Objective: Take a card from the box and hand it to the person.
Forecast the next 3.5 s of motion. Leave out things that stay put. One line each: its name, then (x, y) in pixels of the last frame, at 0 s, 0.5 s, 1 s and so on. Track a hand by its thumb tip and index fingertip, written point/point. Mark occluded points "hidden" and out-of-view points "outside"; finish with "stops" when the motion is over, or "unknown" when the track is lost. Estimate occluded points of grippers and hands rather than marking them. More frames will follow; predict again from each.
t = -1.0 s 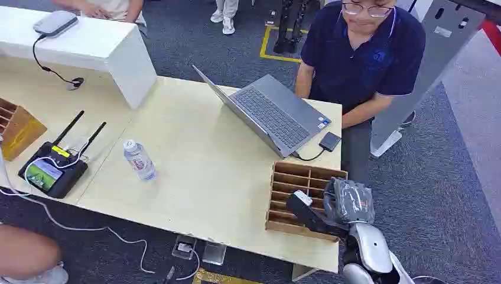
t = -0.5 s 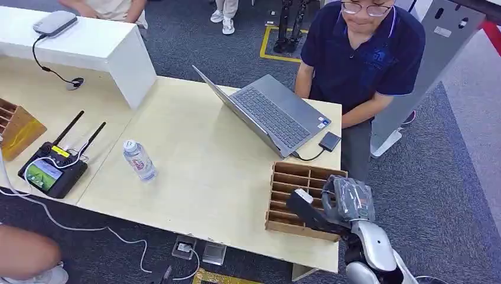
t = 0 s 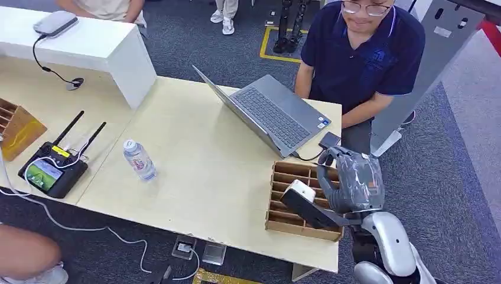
small yellow card: hidden (299, 156) (291, 157) (300, 154) (326, 150) (353, 146) (368, 115) (325, 97)
five-fingered robot hand: (323, 156)/(329, 151) (301, 159)/(304, 154) (293, 162)/(295, 158) (300, 161)/(303, 156) (323, 155)/(327, 150) (347, 150)/(352, 145) (340, 153)/(387, 137) (319, 177)/(355, 149)
human hand on the right: outside outside outside outside outside (352, 138)/(344, 143) (374, 116)/(367, 123) (328, 100)/(322, 104)

